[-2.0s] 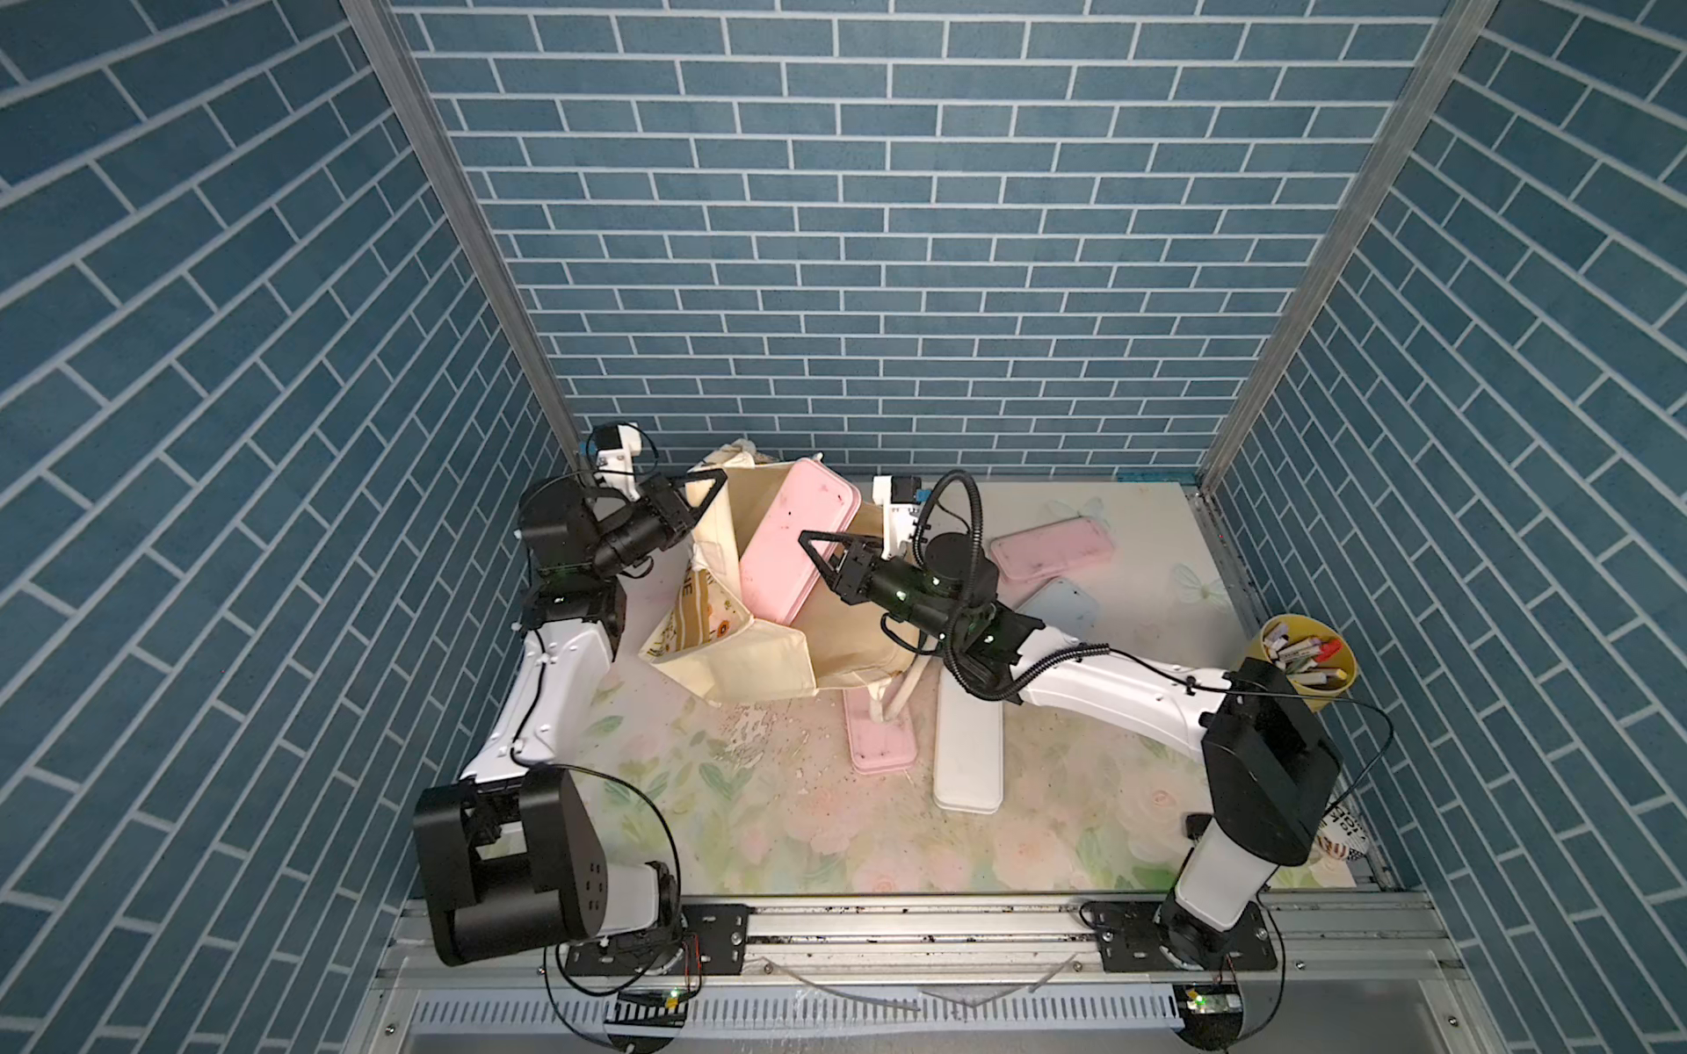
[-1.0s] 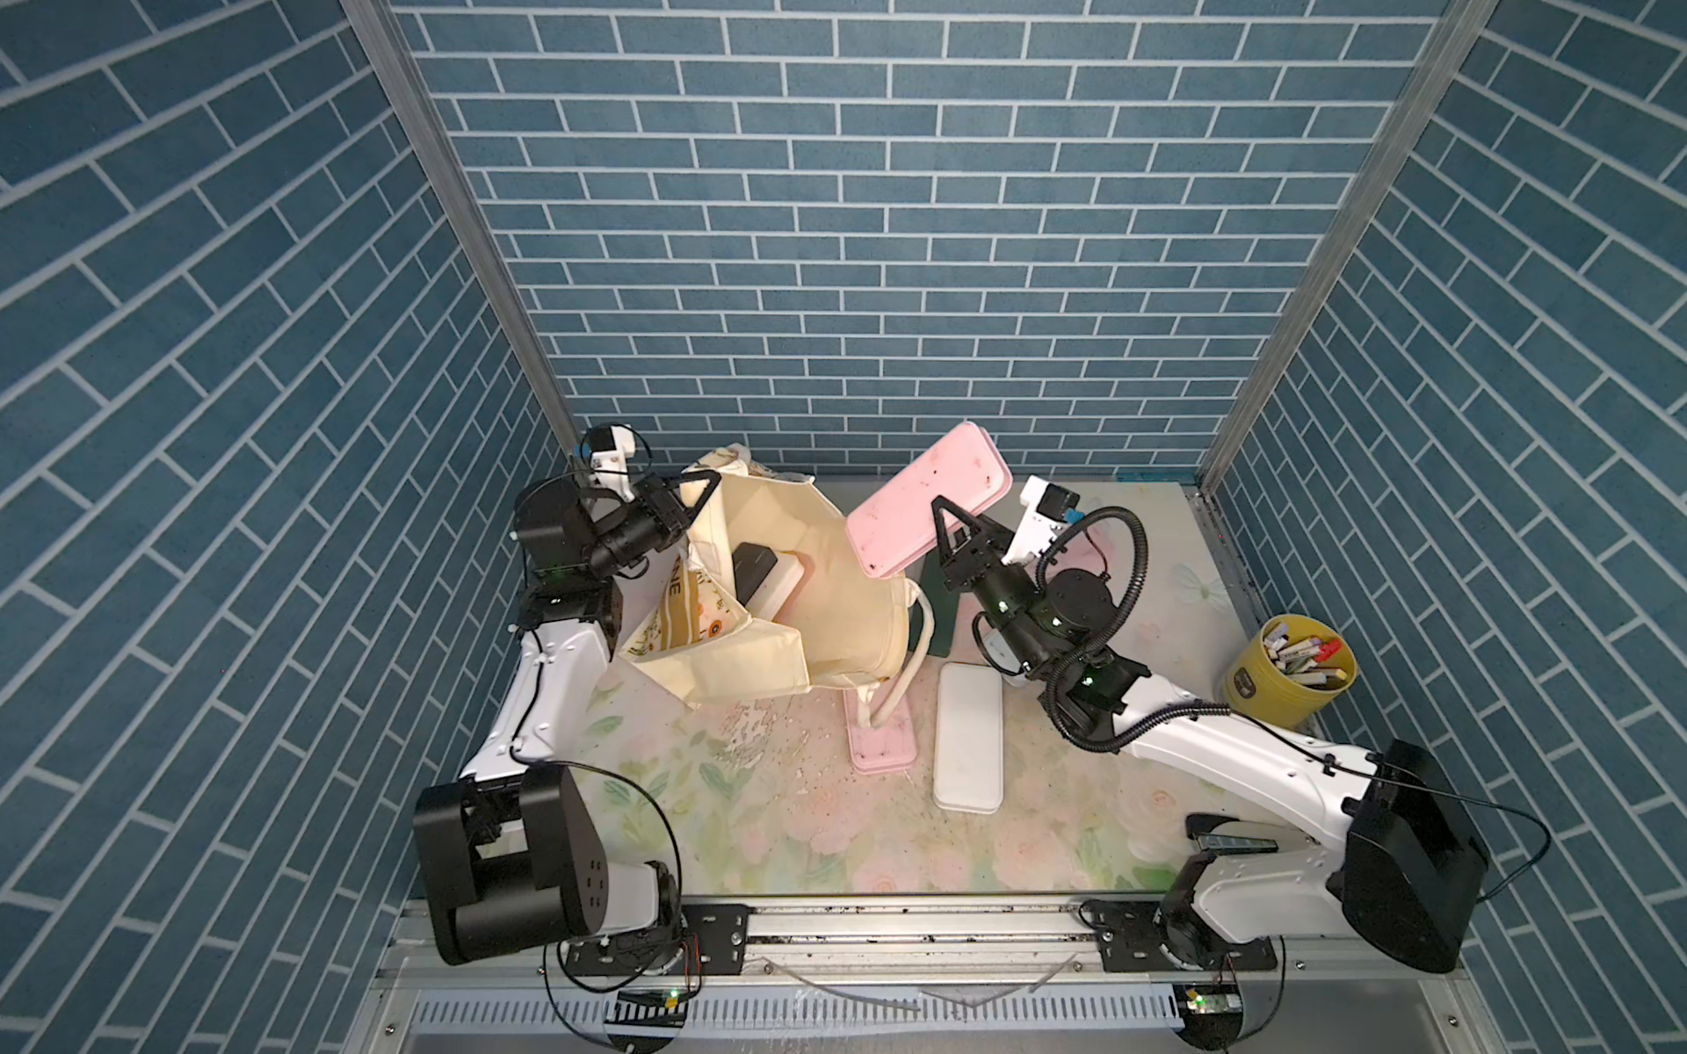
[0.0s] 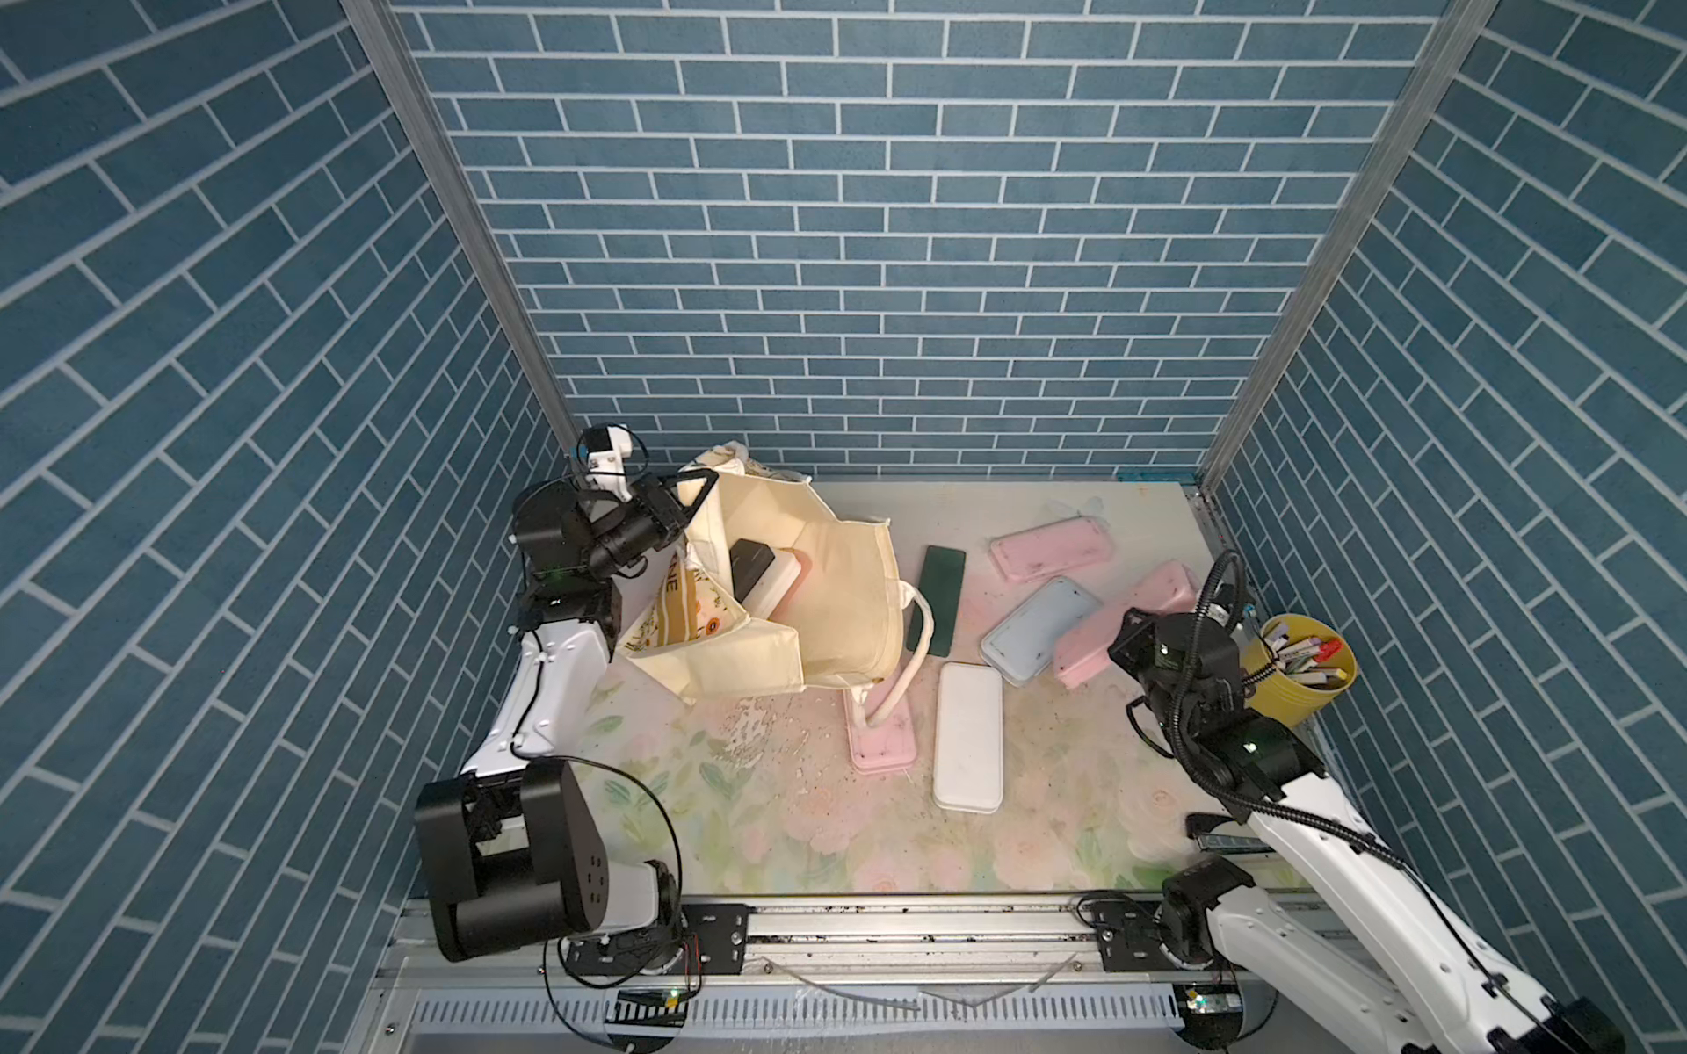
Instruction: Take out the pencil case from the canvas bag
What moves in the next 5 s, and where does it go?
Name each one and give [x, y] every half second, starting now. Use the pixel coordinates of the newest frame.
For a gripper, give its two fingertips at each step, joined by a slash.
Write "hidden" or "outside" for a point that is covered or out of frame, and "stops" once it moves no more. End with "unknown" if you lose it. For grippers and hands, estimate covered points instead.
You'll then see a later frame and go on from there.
light pink pencil case: [1123, 624] [1106, 699] [1089, 713] [1091, 719] [1091, 738] stops
robot's left gripper: [714, 473]/[714, 473] [714, 473]/[714, 473] [714, 473]/[714, 472] [714, 473]/[714, 472] [714, 473]/[714, 472] [714, 473]/[715, 472] [718, 474]/[719, 473] [740, 471]/[740, 470] stops
robot's right gripper: [1129, 613]/[1143, 625] [1113, 697]/[1126, 712] [1105, 695]/[1114, 711] [1110, 703]/[1117, 720] [1111, 717]/[1124, 749] [1108, 718]/[1124, 759] [1100, 714]/[1116, 754] [1122, 652]/[1140, 684] [957, 556]/[983, 559] [827, 571]/[854, 569] [788, 556]/[821, 553]

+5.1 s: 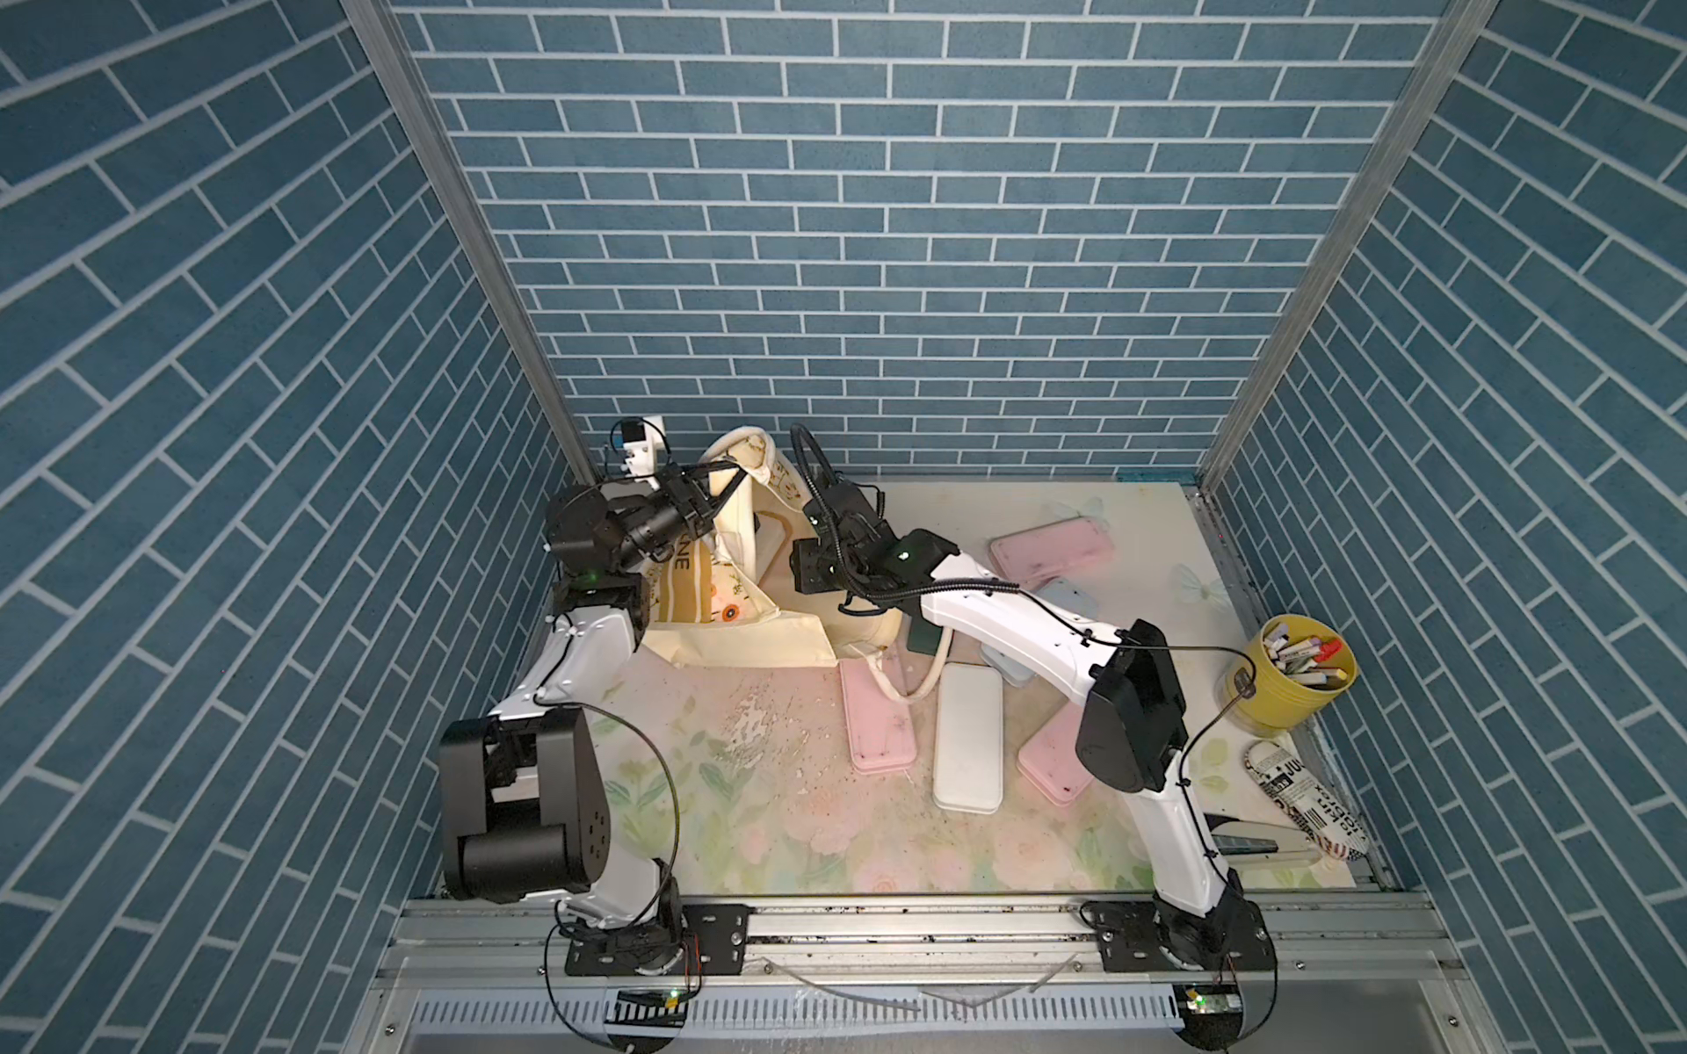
cream canvas bag: [778, 567] [795, 588] [796, 593] [798, 593] [804, 590] [816, 582] [832, 583] [838, 588] stops
black pencil case: hidden [791, 572] [785, 571] [783, 565] [790, 564] [801, 562] [814, 565] stops
robot's left gripper: [750, 465]/[750, 464] [759, 471]/[759, 470] [762, 474]/[762, 473] [765, 474]/[765, 473] [771, 474]/[770, 473] [783, 474]/[783, 474] [796, 477]/[796, 476] [805, 481]/[805, 480] stops
robot's right gripper: [788, 562]/[821, 558] [820, 599]/[852, 591] [787, 612]/[817, 597] [774, 583]/[810, 568] [794, 567]/[833, 553] [807, 557]/[846, 550] [804, 541]/[842, 542] [809, 548]/[843, 552] [785, 555]/[813, 562] [791, 545]/[817, 557] [795, 563]/[817, 576]

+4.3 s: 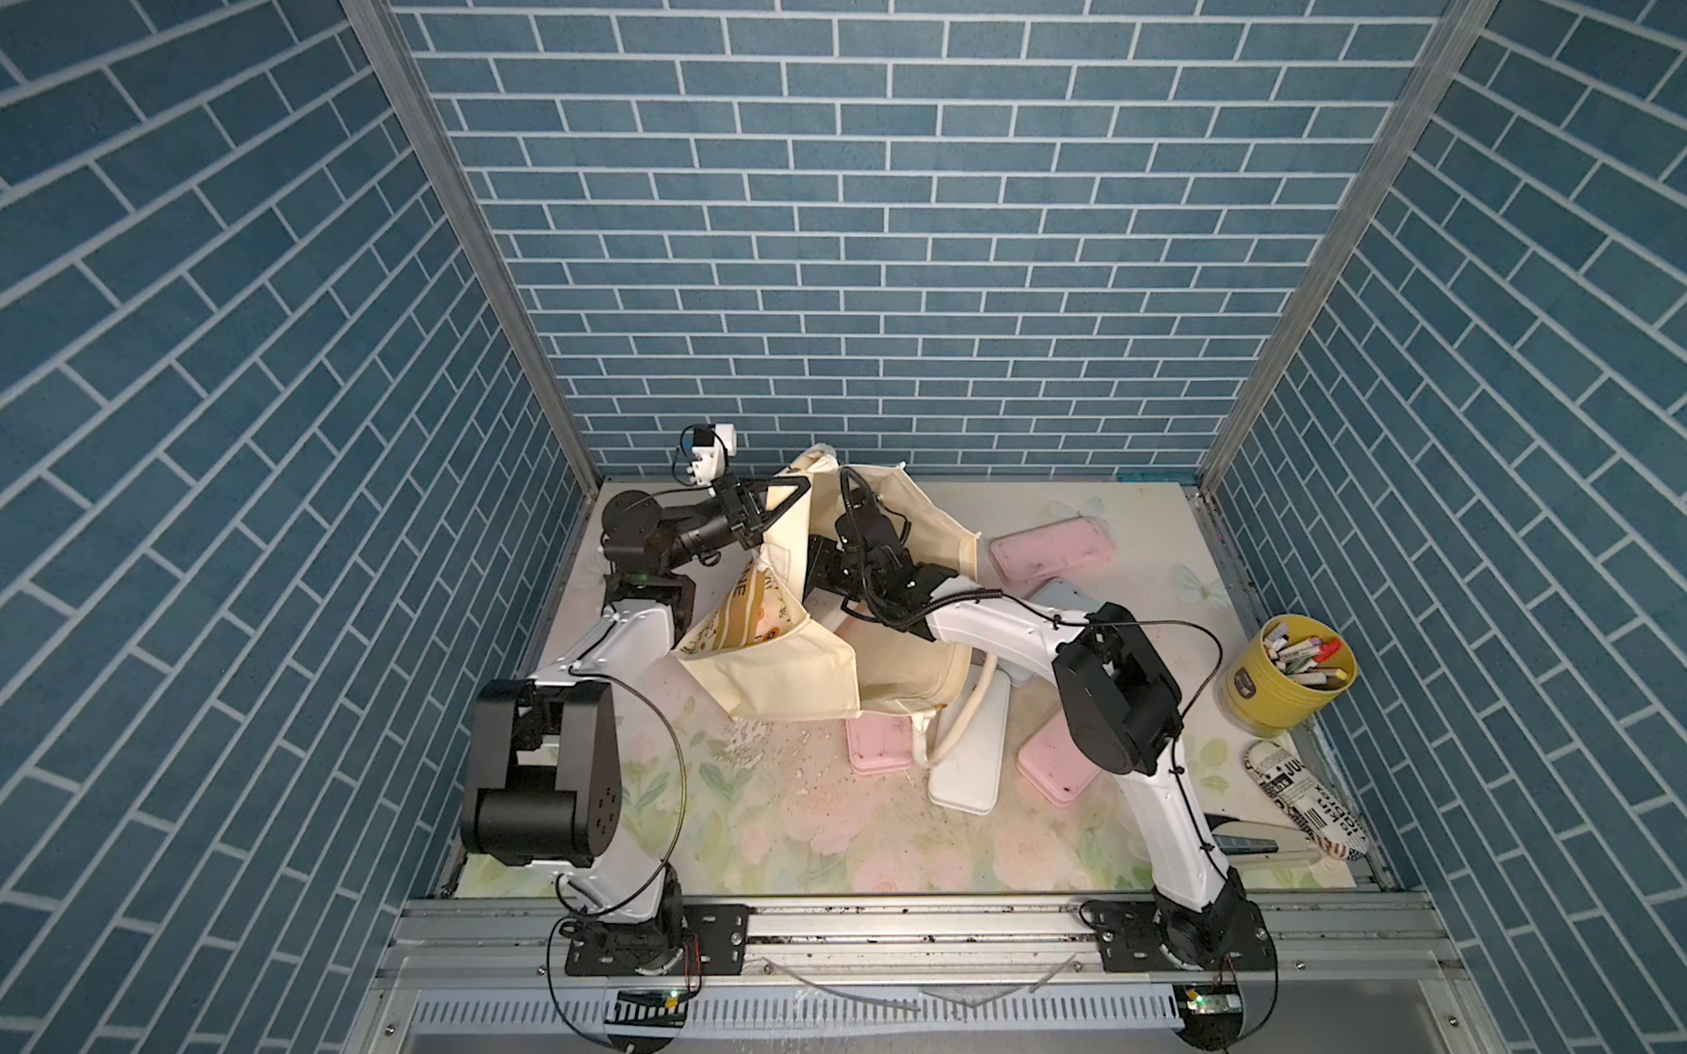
cream canvas bag: [838, 596] [843, 591] [849, 587] [854, 582] [847, 580] [848, 578] [849, 577] [849, 577] [851, 577] [853, 569] [869, 569]
robot's right gripper: [787, 550]/[813, 560] [791, 557]/[814, 569] [803, 567]/[828, 578] [824, 560]/[853, 573] [826, 567]/[853, 586] [823, 558]/[846, 578] [811, 549]/[827, 566] [820, 564]/[832, 577] [823, 568]/[834, 580] [845, 571]/[857, 583] [859, 553]/[872, 564]

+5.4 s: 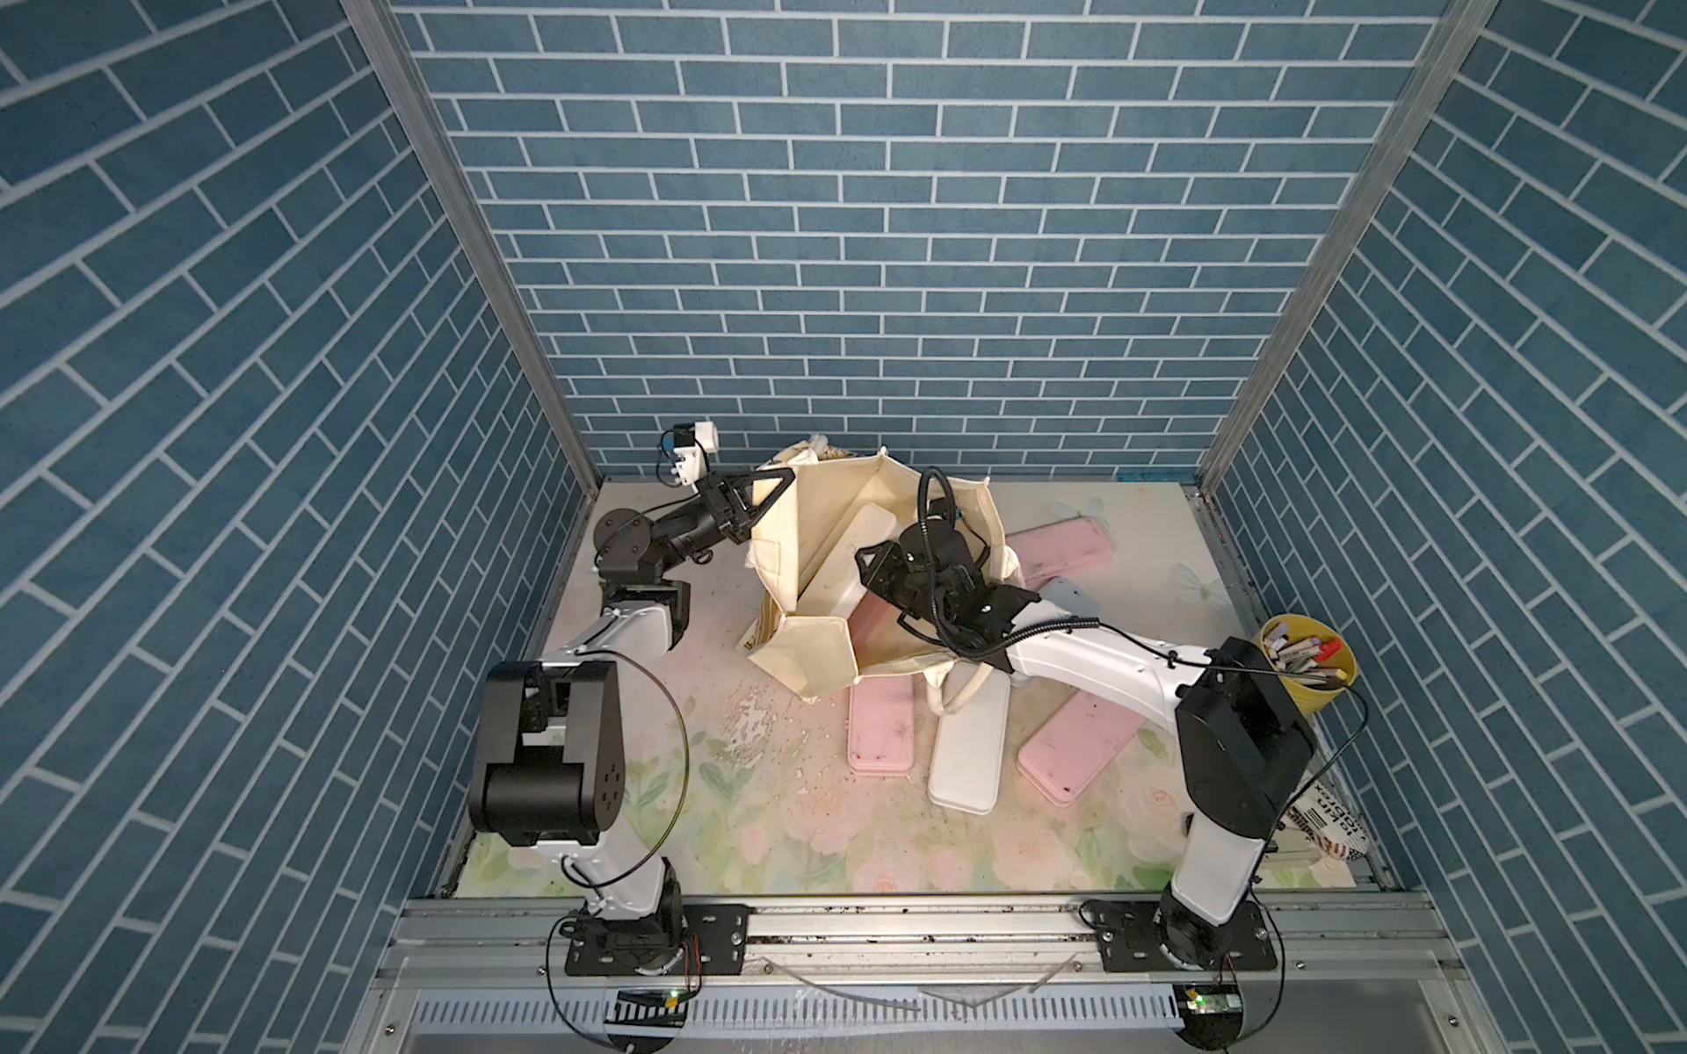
cream canvas bag: [873, 569] [851, 564] [838, 570] [830, 570] [824, 568] [814, 566] [799, 564] stops
white pencil case: [846, 564] [836, 551] [825, 553] [838, 545] [887, 519] [959, 491] [1039, 512] [1047, 548] [978, 556] [938, 524] [923, 522]
salmon pink pencil case: [878, 606] [867, 590] hidden hidden hidden [815, 572] [800, 568] stops
black pencil case: hidden [804, 556] hidden [796, 564] [794, 563] [786, 559] [772, 553] stops
robot's left gripper: [792, 475]/[792, 474] [788, 471]/[788, 470] [786, 470]/[785, 469] [777, 468]/[777, 467] [764, 465]/[763, 464] [751, 462]/[751, 461] [744, 460]/[744, 460] stops
robot's right gripper: [860, 552]/[873, 561] [839, 540]/[856, 546] [814, 561]/[832, 562] [844, 529]/[863, 529] [874, 522]/[891, 522] [976, 486]/[990, 491] [1068, 497]/[1082, 508] [1073, 541]/[1089, 552] [987, 538]/[1000, 547] [925, 523]/[935, 532] [904, 530]/[914, 540]

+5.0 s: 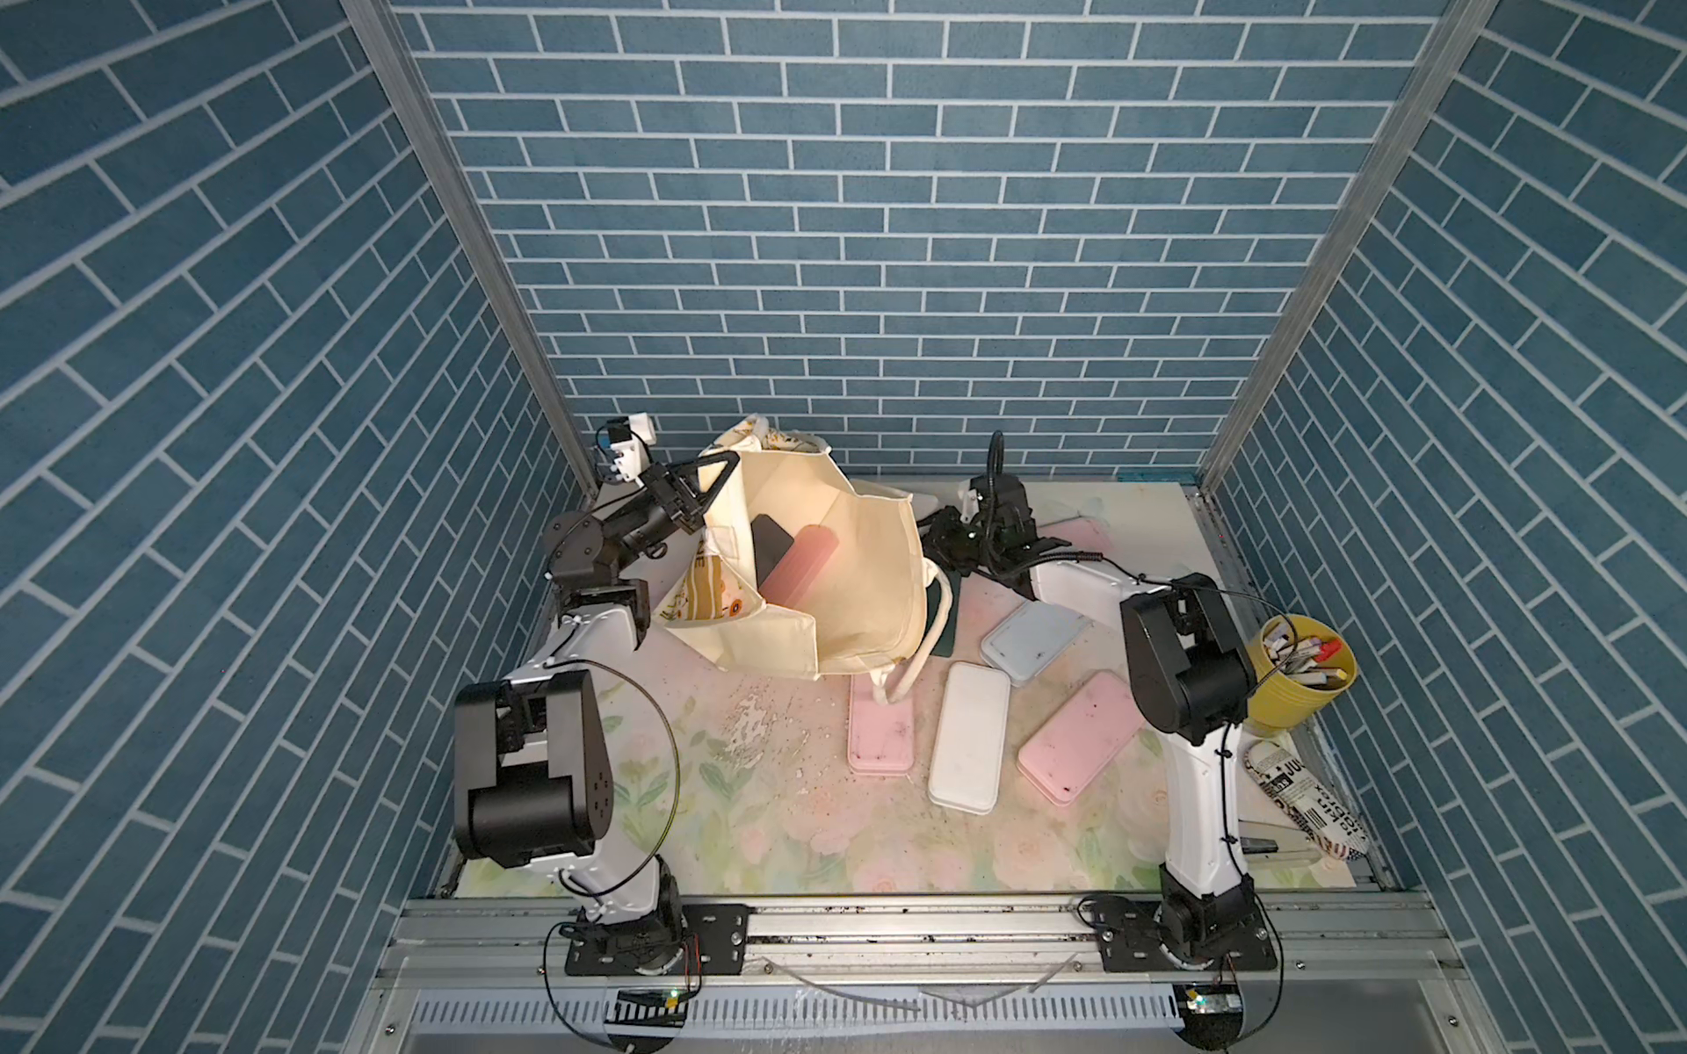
cream canvas bag: [799, 564] [799, 564] [799, 564] [799, 564] [799, 564] [799, 563] [799, 568] [801, 577] [815, 577] [829, 577] [837, 577]
salmon pink pencil case: [799, 567] [799, 567] [799, 567] [799, 567] [799, 567] [797, 567] [797, 575] [803, 584] [812, 590] [822, 596] [828, 597]
black pencil case: [770, 548] [770, 548] [770, 548] [770, 548] [770, 548] [769, 549] [770, 556] [777, 563] [789, 559] [801, 555] [808, 555]
robot's left gripper: [736, 457]/[736, 456] [736, 457]/[736, 456] [736, 457]/[736, 456] [736, 457]/[736, 456] [736, 457]/[736, 456] [736, 458]/[736, 457] [754, 469]/[754, 469] [760, 467]/[760, 467] [763, 463]/[763, 462] [778, 467]/[777, 467] [785, 470]/[785, 470]
robot's right gripper: [904, 530]/[914, 540] [895, 556]/[905, 567] [899, 560]/[912, 574] [899, 556]/[917, 572] [919, 534]/[938, 551] [977, 527]/[997, 544] [918, 500]/[941, 507] [798, 554]/[819, 554] [799, 580]/[828, 584] [824, 578]/[851, 592] [836, 580]/[858, 598]

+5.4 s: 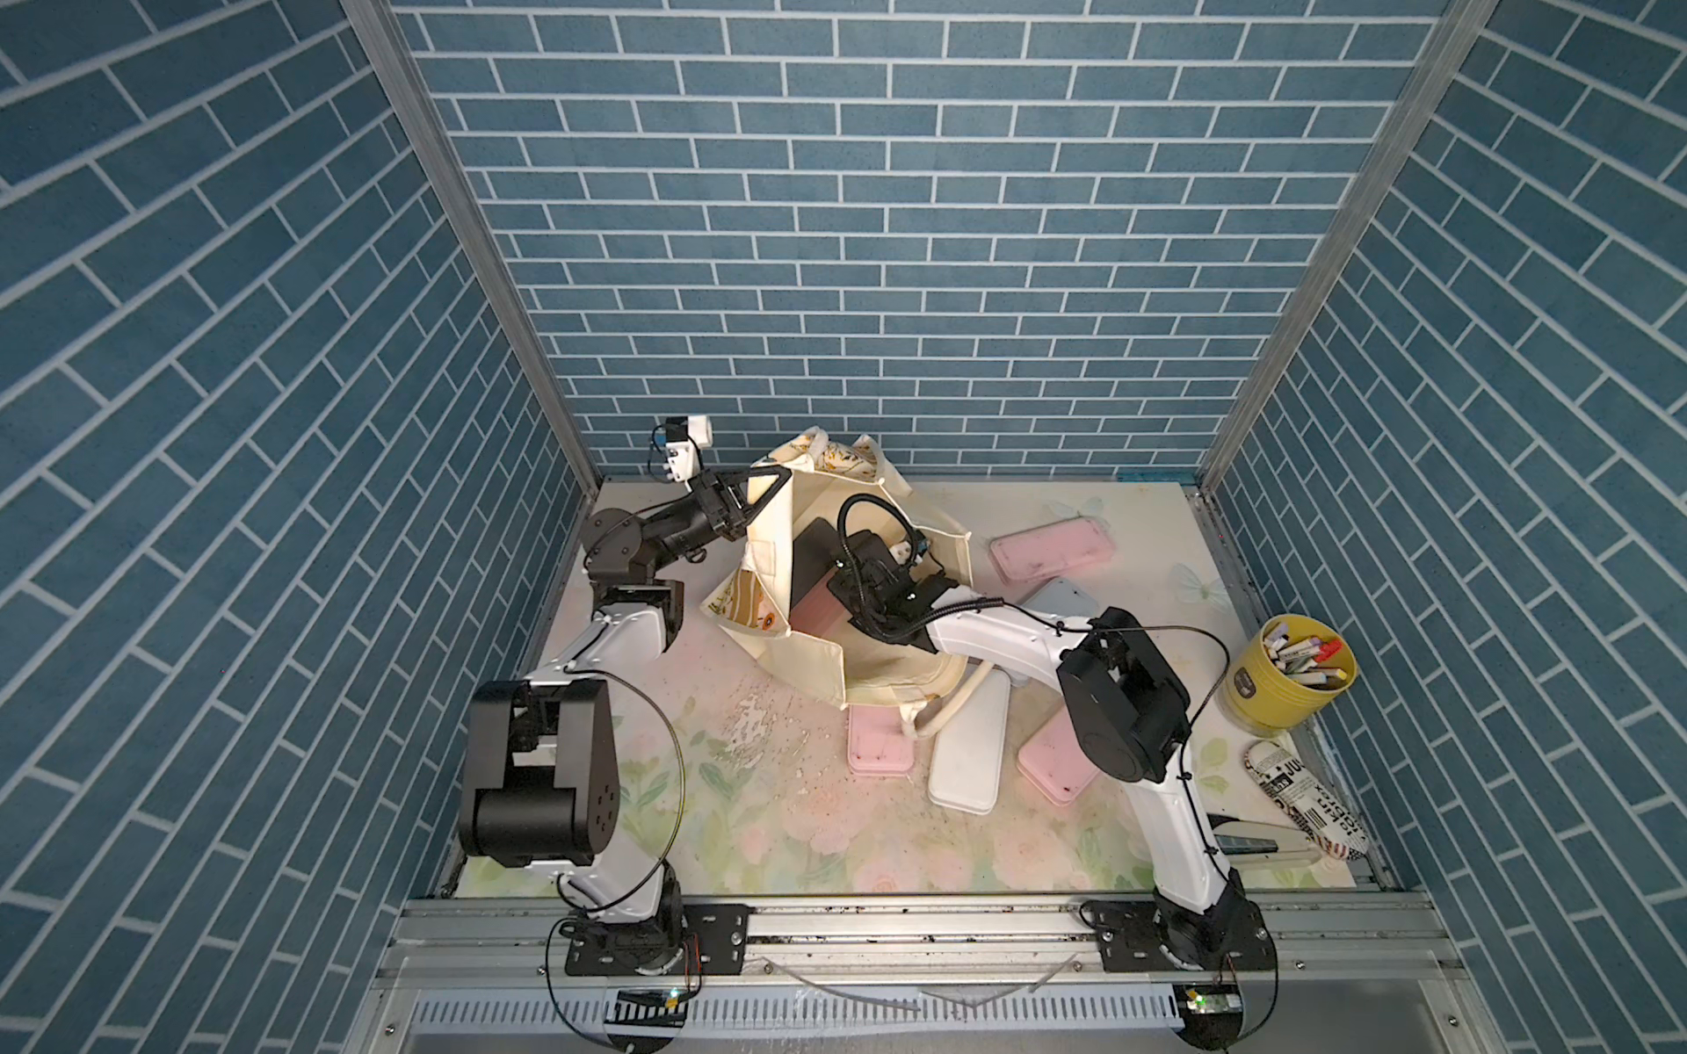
salmon pink pencil case: [830, 598] [830, 598] [830, 598] [843, 596] [851, 590] [857, 590] [870, 580] [842, 545] [827, 543] [859, 540] [902, 535]
robot's right gripper: [839, 572]/[856, 590] [837, 571]/[844, 580] [837, 572]/[844, 580] [849, 578]/[856, 587] [859, 562]/[867, 570] [870, 566]/[879, 573] [884, 546]/[895, 551] [843, 532]/[852, 534] [814, 545]/[823, 542] [852, 539]/[861, 534] [937, 528]/[947, 527]

